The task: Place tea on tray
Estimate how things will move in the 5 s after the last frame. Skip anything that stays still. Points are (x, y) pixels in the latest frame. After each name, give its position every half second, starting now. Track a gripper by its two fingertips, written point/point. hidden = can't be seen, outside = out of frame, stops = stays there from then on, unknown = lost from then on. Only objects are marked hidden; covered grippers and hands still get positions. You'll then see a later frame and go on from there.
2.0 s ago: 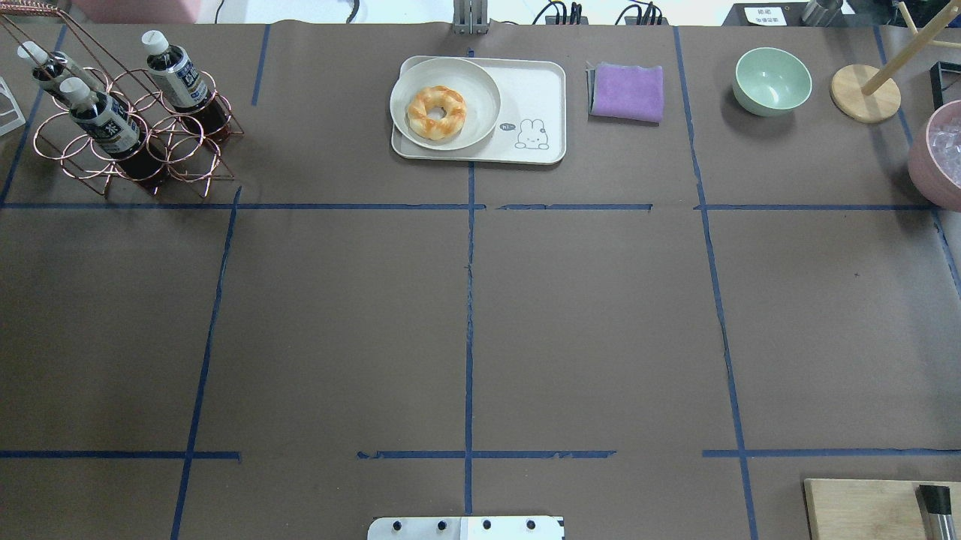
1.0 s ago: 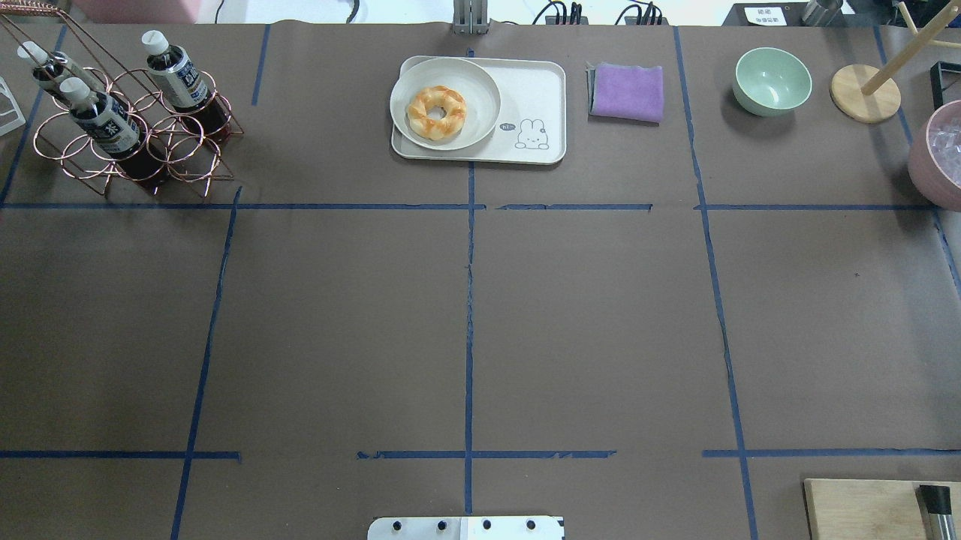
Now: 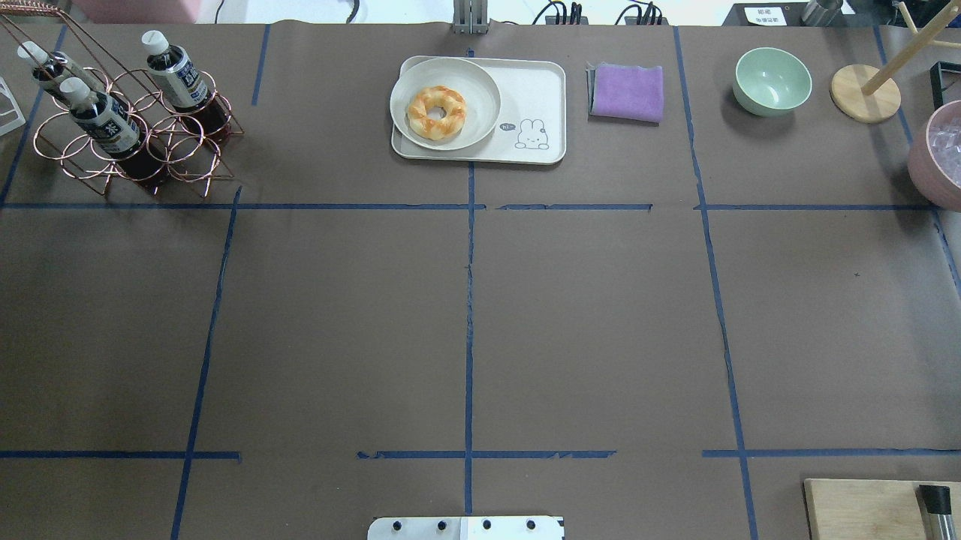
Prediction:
robot's left gripper: outside outside outside outside outside outside outside/(58, 110) (29, 116)/(96, 121) (45, 118)/(111, 123) (53, 114)/(118, 120) (48, 104)/(114, 112)

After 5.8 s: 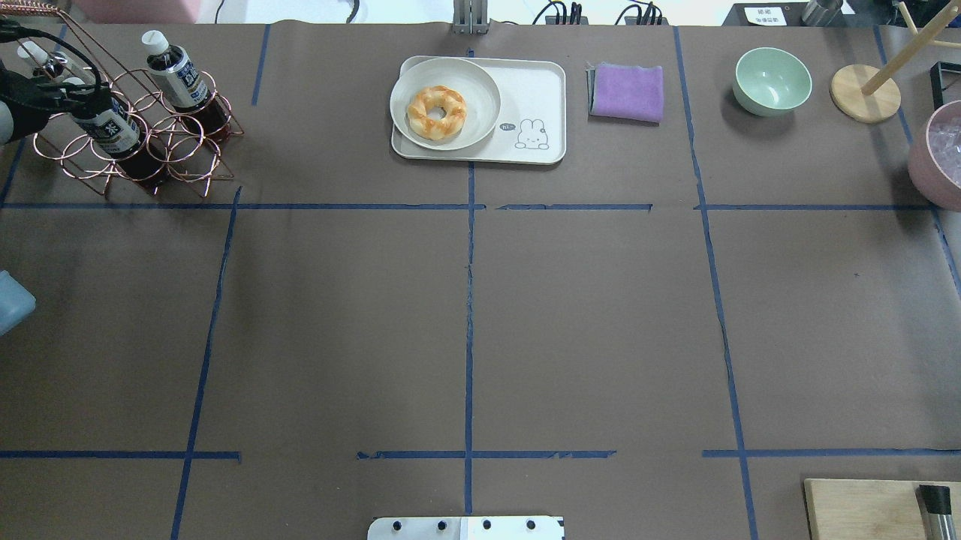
dark tea bottle with white cap: (116, 135) (116, 135) (115, 135) (109, 127) (99, 117) (89, 107) (69, 83) (73, 87) (216, 147) (375, 207) (443, 231)
robot's left gripper: (55, 88)/(112, 94) (57, 84)/(108, 90) (67, 84)/(103, 88) (71, 78)/(94, 80) (40, 55)/(63, 56) (29, 38)/(52, 39) outside/(12, 2) outside/(25, 4) (186, 80)/(213, 80) (344, 146)/(370, 146) (423, 178)/(447, 178)

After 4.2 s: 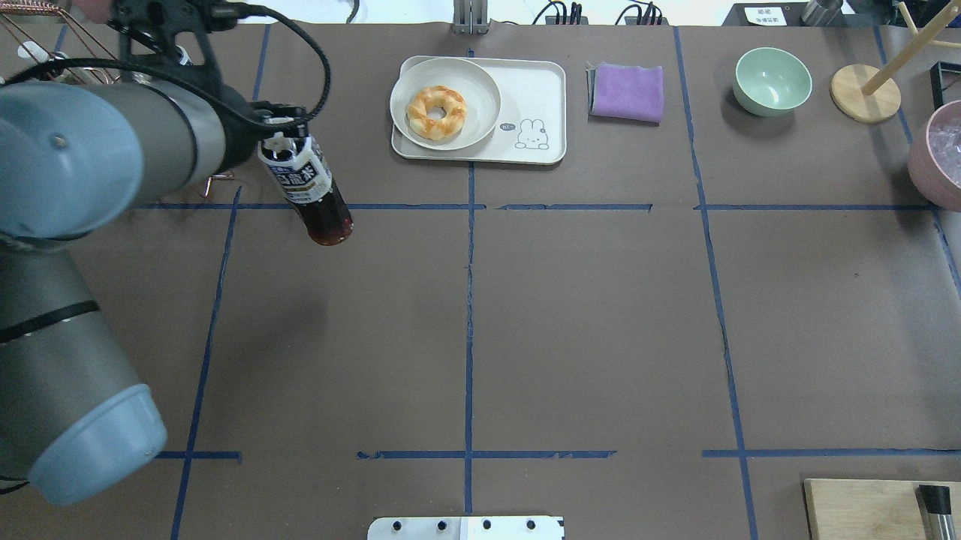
dark tea bottle with white cap: (306, 185) (417, 222) (463, 239) (468, 250) (474, 261) stops
robot's left gripper: (267, 117)/(293, 117) (390, 167)/(415, 167) (434, 181)/(459, 181) (441, 191)/(465, 191) (445, 200)/(468, 200) (438, 201)/(480, 201) (423, 194)/(493, 193) (359, 193)/(431, 194) (227, 215)/(301, 217) (132, 230)/(209, 232) (57, 208)/(139, 212)
robot's right gripper: outside outside outside outside outside outside outside outside (942, 135)/outside (755, 122)/(823, 127) (596, 160)/(667, 169)

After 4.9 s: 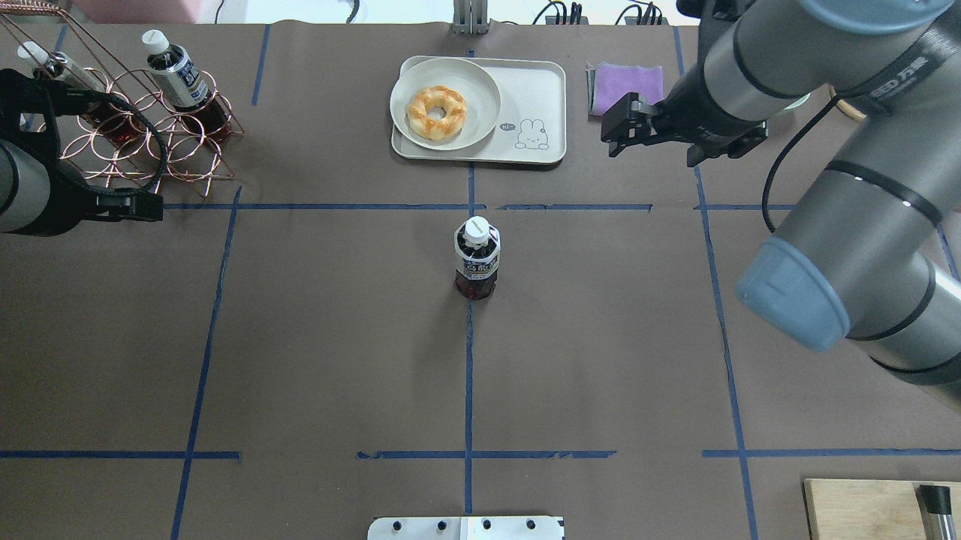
dark tea bottle with white cap: (478, 260) (478, 260) (478, 260) (478, 260) (479, 260) (480, 260) (482, 259) (478, 249) (500, 177) (523, 106) (543, 74)
robot's left gripper: (70, 212)/(151, 216) outside/(44, 205) outside outside outside outside outside outside outside outside outside
robot's right gripper: (615, 151)/(686, 160) (508, 200)/(580, 211) (458, 230)/(528, 239) (450, 240)/(517, 246) (457, 243)/(509, 247) (465, 240)/(505, 243) (470, 239)/(498, 242) (470, 217)/(494, 220) (507, 115)/(532, 117) (521, 44)/(544, 45) (540, 36)/(562, 37)

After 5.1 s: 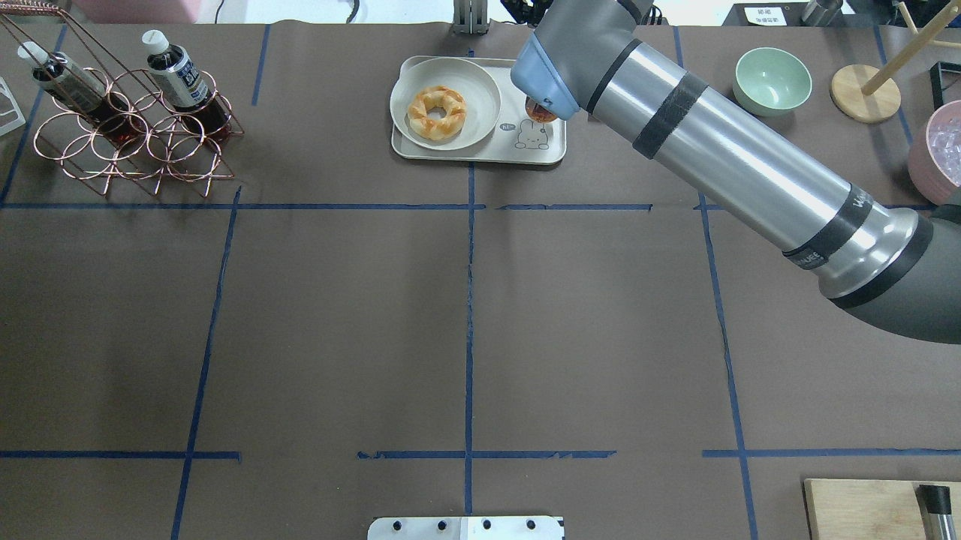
robot's right gripper: (541, 37)/(563, 37) (539, 41)/(561, 42) (535, 42)/(556, 42) (516, 36)/(568, 35) (569, 11)/(631, 15) (758, 75)/(824, 68) (958, 148)/outside outside outside outside outside

